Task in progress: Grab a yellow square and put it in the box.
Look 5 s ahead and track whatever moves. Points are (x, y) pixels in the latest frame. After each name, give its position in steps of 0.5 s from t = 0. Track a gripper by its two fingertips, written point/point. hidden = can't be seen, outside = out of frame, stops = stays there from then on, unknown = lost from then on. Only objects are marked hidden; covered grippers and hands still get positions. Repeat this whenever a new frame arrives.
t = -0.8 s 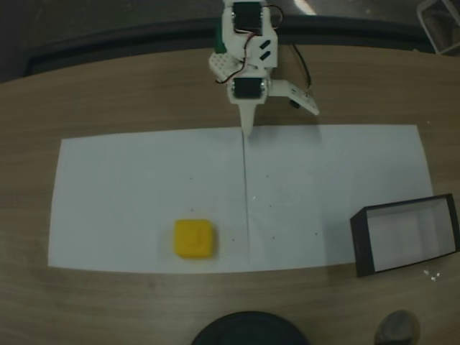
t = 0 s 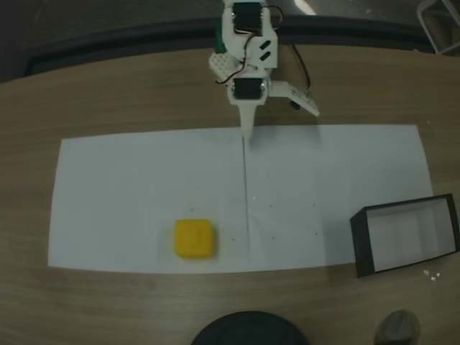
yellow cube: (194, 239) (194, 239) (194, 239) (194, 239) (194, 238) (206, 239) (295, 225) (427, 166) (425, 199) (412, 221) (413, 227)
white robot gripper: (247, 140)/(247, 134) (235, 175)/(236, 160) (222, 209)/(224, 186) (208, 243)/(212, 210) (192, 264)/(199, 223) (207, 257)/(210, 226) (310, 235)/(295, 208) (450, 167)/(410, 149) (445, 202)/(414, 187) (429, 217)/(402, 202) (420, 206)/(403, 195)

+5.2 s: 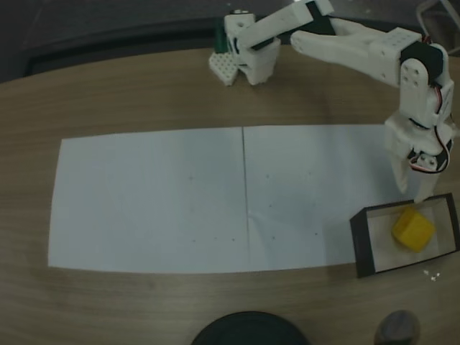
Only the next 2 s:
yellow cube: (413, 229) (397, 245) stops
white robot gripper: (417, 202)/(403, 192) (328, 59)/(323, 57) outside (249, 55)/(249, 51) (249, 141)/(249, 137)

